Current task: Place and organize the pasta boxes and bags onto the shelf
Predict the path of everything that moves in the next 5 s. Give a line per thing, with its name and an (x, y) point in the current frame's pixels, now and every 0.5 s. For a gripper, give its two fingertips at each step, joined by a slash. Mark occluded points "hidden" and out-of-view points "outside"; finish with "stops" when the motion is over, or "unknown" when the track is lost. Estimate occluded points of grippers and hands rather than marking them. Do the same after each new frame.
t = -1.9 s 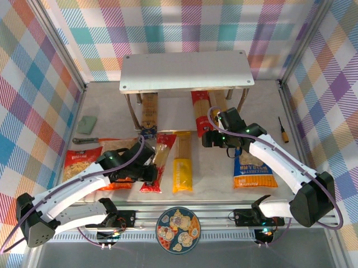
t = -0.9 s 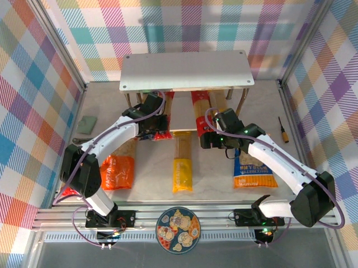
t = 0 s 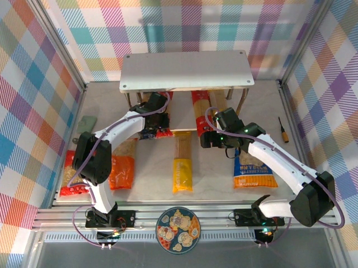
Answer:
robot's left gripper: (162, 123)/(164, 123) (160, 122)/(166, 121) (157, 122)/(170, 121) (154, 115)/(168, 116) (141, 144)/(156, 144) (140, 144)/(155, 144) (138, 145)/(153, 145) (137, 145)/(152, 145) (136, 145)/(152, 146) (137, 145)/(153, 146) (139, 140)/(155, 141)
robot's right gripper: (204, 142)/(220, 141) (204, 142)/(220, 141) (204, 142)/(220, 141) (197, 151)/(214, 149) (183, 179)/(200, 175) (172, 177)/(191, 173) (175, 178)/(194, 175) (171, 180)/(190, 176) (178, 179)/(189, 177) (182, 179)/(185, 179) (192, 182)/(195, 182)

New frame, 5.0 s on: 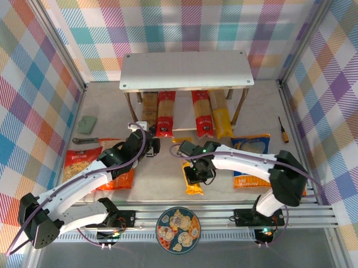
yellow spaghetti pack: (188, 166) (192, 156) (192, 130) (187, 113) (186, 111) (187, 109) (187, 107) (185, 107) stops
robot's right gripper: (191, 183)/(195, 182) (197, 179)/(200, 178) (193, 148)/(196, 148) (187, 129)/(191, 129) (186, 129)/(189, 128) (187, 124)/(191, 124) (188, 122)/(191, 121) (185, 121)/(189, 121) (183, 121)/(190, 121) (179, 122)/(192, 121) (182, 125)/(196, 124)

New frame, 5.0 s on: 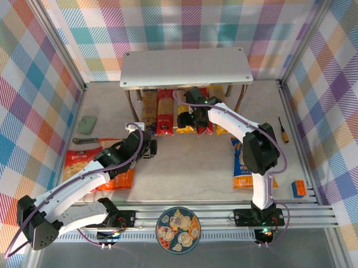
orange pasta bag: (116, 164) (116, 164) (116, 164) (116, 164) (117, 164) (135, 170) (161, 167) (179, 166) stops
robot's left gripper: (135, 142)/(152, 143) (125, 142)/(142, 141) (106, 144)/(124, 140) (103, 145)/(121, 141) (100, 146)/(119, 141) (105, 145)/(124, 141) (112, 146)/(131, 144) (106, 154)/(127, 149) (100, 166)/(119, 158) (96, 169)/(114, 161) (87, 173)/(105, 164)
robot's right gripper: (182, 125)/(196, 124) (183, 125)/(196, 123) (146, 169)/(157, 165) (126, 167)/(137, 165) (127, 169)/(131, 168) (148, 174)/(149, 174) (180, 173)/(180, 173) (188, 171)/(199, 169) (188, 155)/(202, 150) (191, 157)/(204, 151) (191, 157)/(205, 151)

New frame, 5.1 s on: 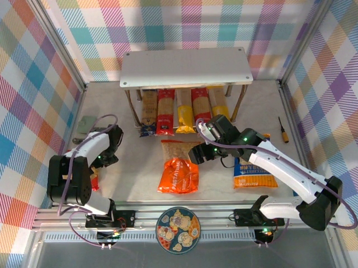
red bag of short pasta: (81, 171) (80, 171) (81, 170) (94, 166) (122, 160) (140, 158) (141, 160) stops
blue and orange pasta bag: (253, 161) (253, 161) (253, 161) (253, 161) (253, 161) (253, 161) (253, 161) (253, 161) (253, 161) (251, 161) (237, 163)
robot's left gripper: (86, 174)/(104, 165) (90, 180)/(103, 172) (95, 176)/(95, 176) (110, 170)/(110, 170) (135, 165)/(135, 165) (151, 166)/(152, 166) (150, 165)/(154, 164) (141, 157)/(153, 154) (137, 149)/(151, 146) (135, 145)/(149, 142) (136, 144)/(150, 141)
robot's right gripper: (191, 157)/(205, 151) (192, 157)/(206, 151) (193, 156)/(206, 150) (192, 157)/(206, 151) (192, 155)/(206, 149) (194, 153)/(209, 148) (212, 153)/(230, 150) (230, 161)/(249, 161) (235, 163)/(252, 165) (242, 165)/(244, 165) (231, 167)/(232, 167)

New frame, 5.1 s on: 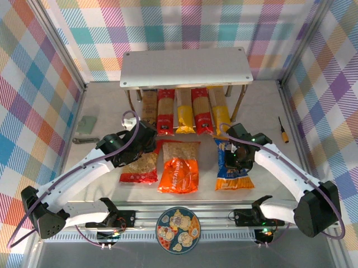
blue and orange pasta bag: (233, 163) (228, 165) (223, 166) (220, 167) (220, 167) (220, 167) stops
robot's left gripper: (136, 143)/(150, 140) (134, 142)/(148, 139) (132, 141)/(146, 138) (120, 143)/(137, 138) (131, 150)/(148, 146) (136, 153)/(152, 149) stops
robot's right gripper: (228, 166)/(229, 167) (219, 168)/(220, 168) (210, 164)/(223, 165) (214, 153)/(228, 154) (218, 169)/(235, 170) (214, 169)/(232, 169) (212, 166)/(231, 165) (209, 166)/(228, 164) (210, 167)/(224, 166) (214, 168)/(221, 168) (216, 169)/(221, 169)

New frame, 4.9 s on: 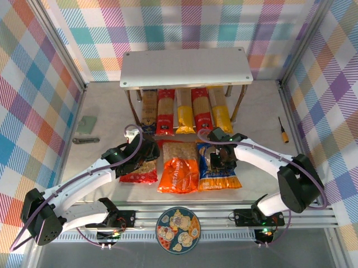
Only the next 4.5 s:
blue and orange pasta bag: (218, 165) (219, 168) (221, 165) (226, 155) (233, 142) (237, 120) (232, 87) (228, 54) (231, 44) (233, 49)
robot's left gripper: (137, 152)/(154, 148) (138, 152)/(154, 148) (138, 151)/(154, 147) (138, 151)/(154, 147) (140, 144)/(157, 141) (143, 140)/(160, 137) stops
robot's right gripper: (215, 168)/(221, 168) (218, 171)/(223, 170) (222, 164)/(223, 164) (228, 160)/(228, 160) (235, 147)/(235, 147) (242, 125)/(242, 125) (234, 88)/(234, 88) (232, 53)/(232, 53) (230, 46)/(231, 46) (234, 48)/(234, 48)

